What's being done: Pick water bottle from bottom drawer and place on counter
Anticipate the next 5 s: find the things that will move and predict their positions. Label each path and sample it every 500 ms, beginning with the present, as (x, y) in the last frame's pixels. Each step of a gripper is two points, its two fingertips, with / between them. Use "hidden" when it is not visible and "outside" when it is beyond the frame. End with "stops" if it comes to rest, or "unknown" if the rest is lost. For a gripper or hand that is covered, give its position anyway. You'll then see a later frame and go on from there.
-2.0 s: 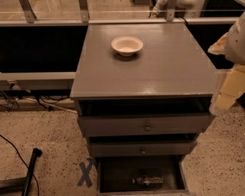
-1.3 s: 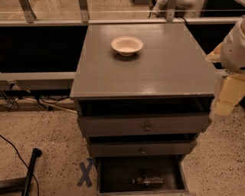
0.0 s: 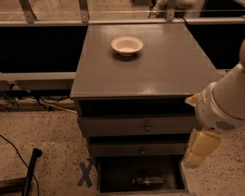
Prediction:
robot gripper: (185, 101)/(187, 166) (178, 135)/(181, 189) (180, 152)/(181, 194) (177, 154)/(178, 194) (169, 159)/(168, 194) (165, 166)/(162, 194) (162, 167)/(158, 194) (159, 157)/(152, 194) (161, 154)/(154, 193) (164, 154)/(159, 192) (167, 154)/(163, 190)

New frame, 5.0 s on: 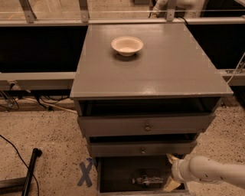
robot gripper: (167, 154)/(163, 190) (167, 158)/(165, 187) (167, 162)/(166, 183) (165, 166)/(165, 178) (165, 170)/(165, 176) (165, 163)/(165, 185) (164, 158)/(165, 193) (159, 163)/(161, 190) (154, 168)/(156, 186) (152, 169)/(154, 187) (149, 170)/(152, 188)

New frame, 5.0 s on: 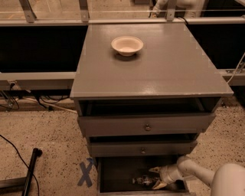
clear plastic water bottle: (148, 180) (148, 180) (147, 180) (148, 180) (151, 178) (164, 174) (175, 171) (174, 170) (175, 163) (178, 156) (181, 149)
robot gripper: (149, 170)/(152, 188) (147, 172)/(151, 189) (147, 173)/(149, 187) (148, 173)/(150, 186) (151, 172)/(153, 185) (165, 167)/(166, 181) (175, 165)/(175, 178) (173, 163)/(173, 176) (174, 157)/(176, 170) (177, 149)/(180, 162) (180, 142)/(185, 155)

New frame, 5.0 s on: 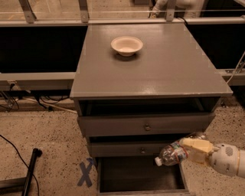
clear plastic water bottle: (181, 149) (177, 135) (169, 118) (169, 114) (171, 103) (174, 89) (176, 75) (169, 73) (163, 73) (163, 75) (160, 71)
robot gripper: (180, 142)/(185, 155) (174, 128)/(180, 142) (167, 110)/(173, 125) (167, 106)/(173, 121) (168, 95)/(175, 109) (171, 79)/(178, 95) (175, 64)/(181, 80) (166, 62)/(174, 78) (160, 62)/(168, 79) (158, 60)/(168, 84) (158, 44)/(170, 87)

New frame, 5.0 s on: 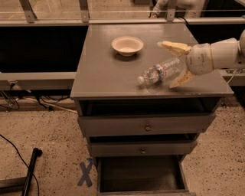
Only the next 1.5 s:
robot gripper: (158, 44)/(170, 87) (158, 43)/(170, 87) (160, 44)/(171, 88) (177, 31)/(186, 81)

